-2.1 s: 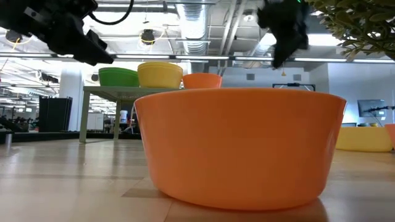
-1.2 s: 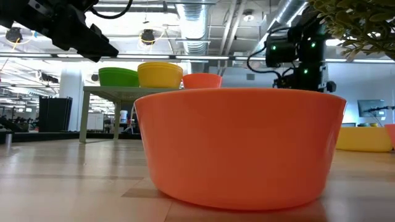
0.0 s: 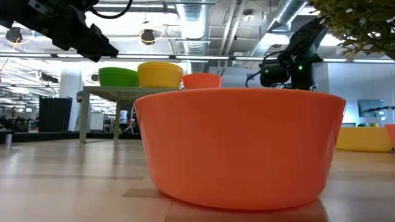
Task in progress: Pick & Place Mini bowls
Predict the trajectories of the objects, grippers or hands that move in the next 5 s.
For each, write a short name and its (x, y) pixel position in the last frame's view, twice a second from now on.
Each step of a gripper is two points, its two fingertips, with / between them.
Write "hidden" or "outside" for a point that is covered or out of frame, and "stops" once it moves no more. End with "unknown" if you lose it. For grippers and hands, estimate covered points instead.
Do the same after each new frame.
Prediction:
orange mini bowl: hidden hidden (240, 48) (205, 50) (206, 68) (205, 73) (204, 78) (203, 80) (203, 80) hidden hidden
robot's right gripper: (302, 139)/(303, 138) (285, 103)/(285, 103) (230, 41)/(230, 41) (201, 46)/(201, 46) (203, 67)/(203, 67) (200, 67)/(200, 68) (199, 67)/(200, 67) (194, 55)/(195, 57) (194, 30)/(194, 38) (193, 66)/(191, 78) (207, 86)/(203, 99)

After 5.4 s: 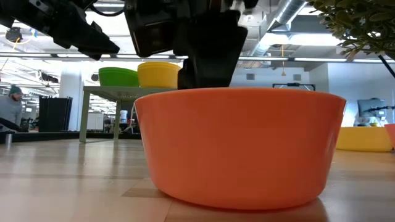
orange mini bowl: (239, 147) (210, 142) (221, 103) (212, 51) (209, 58) (204, 67) (203, 67) (205, 68) (205, 71) (204, 75) (203, 77)
robot's left gripper: (117, 50)/(112, 47) (117, 49)/(112, 47) (117, 49)/(112, 47) (117, 49)/(113, 46) (117, 48)/(113, 46) (128, 35)/(126, 32) stops
robot's right gripper: (211, 121)/(207, 130) (208, 139)/(208, 139) (221, 99)/(221, 100) (223, 50)/(223, 50) (221, 57)/(221, 57) (216, 67)/(216, 67) (214, 69)/(214, 69) (219, 70)/(219, 70) (217, 69)/(219, 70) (213, 67)/(216, 69) (229, 60)/(232, 62)

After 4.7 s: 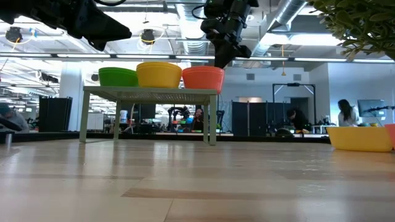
robot's left gripper: (129, 34)/(127, 32) (129, 34)/(127, 32) (128, 37)/(126, 35) (128, 39)/(126, 37) (131, 27)/(129, 24) (136, 29)/(135, 27) (138, 30)/(137, 28) (139, 27)/(138, 24) (141, 16)/(140, 13) (141, 7)/(141, 3) (142, 3)/outside
robot's right gripper: (215, 67)/(218, 69) (228, 51)/(231, 53) (230, 28)/(231, 33) (300, 55)/(301, 58) outside outside outside outside (390, 125)/(390, 125) outside outside

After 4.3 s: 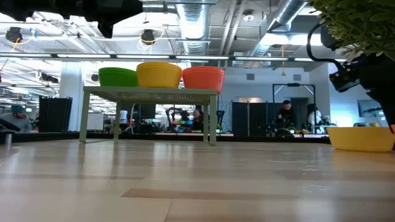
orange mini bowl: (394, 134) (394, 135) (393, 135) (376, 112) (332, 54) (283, 59) (234, 63) (204, 67) (203, 70) (201, 73) (201, 73)
robot's left gripper: (141, 9)/(140, 6) (142, 4)/(141, 1) (142, 2)/outside outside outside (142, 1)/outside (142, 6)/(141, 3) (142, 7)/(141, 3) (142, 7)/(141, 3) (142, 7)/(141, 3) (141, 11)/(140, 7)
robot's right gripper: outside outside outside outside (327, 74)/(327, 74) (229, 33)/(229, 33) (216, 52)/(216, 52) (217, 69)/(217, 69) (211, 69)/(214, 70) (223, 63)/(225, 64) (231, 30)/(233, 32)

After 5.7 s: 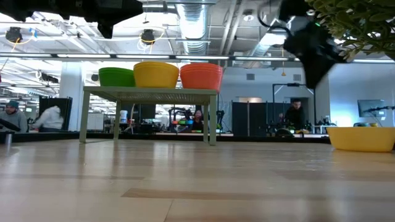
yellow mini bowl: (362, 139) (362, 139) (362, 139) (362, 137) (366, 132) (366, 139) (365, 139) (337, 123) (276, 84) (224, 37) (183, 26)
robot's left gripper: (141, 10)/(140, 6) (143, 8)/(143, 4) (144, 9)/(144, 6) (146, 15)/(146, 12) (146, 15)/(146, 12) (146, 15)/(146, 12) (146, 14)/(146, 11) (146, 14)/(146, 11) (145, 13)/(146, 10) (143, 21)/(143, 18) (139, 14)/(139, 11)
robot's right gripper: (305, 88)/(309, 89) (328, 107)/(331, 107) (329, 123)/(330, 122) (333, 128)/(334, 128) (336, 134)/(336, 134) (342, 121)/(342, 121) (342, 134)/(341, 134) (340, 138)/(340, 138) (285, 94)/(285, 94) (234, 35)/(234, 35) (194, 39)/(194, 39)

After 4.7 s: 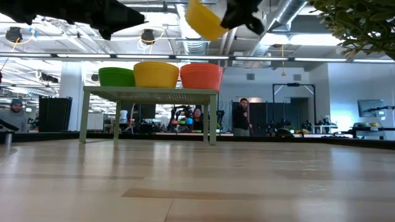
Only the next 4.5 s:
yellow mini bowl: (207, 20) (167, 30) (163, 48) (165, 51) (166, 52) (167, 51) (168, 49) (167, 51) (161, 66) (161, 66)
robot's left gripper: (143, 20)/(143, 18) (137, 12)/(137, 10) (137, 17)/(137, 15) (145, 49)/(147, 48) (147, 47)/(148, 46) (148, 45)/(149, 43) (150, 42)/(150, 41) (148, 48)/(149, 46) (147, 42)/(147, 40) (153, 54)/(153, 52)
robot's right gripper: (219, 30)/(219, 30) (181, 40)/(181, 40) (175, 57)/(175, 57) (176, 59)/(176, 59) (175, 58)/(176, 59) (172, 54)/(175, 58) (172, 53)/(174, 56) (171, 52)/(173, 56) (171, 52)/(175, 58) (182, 24)/(184, 29)

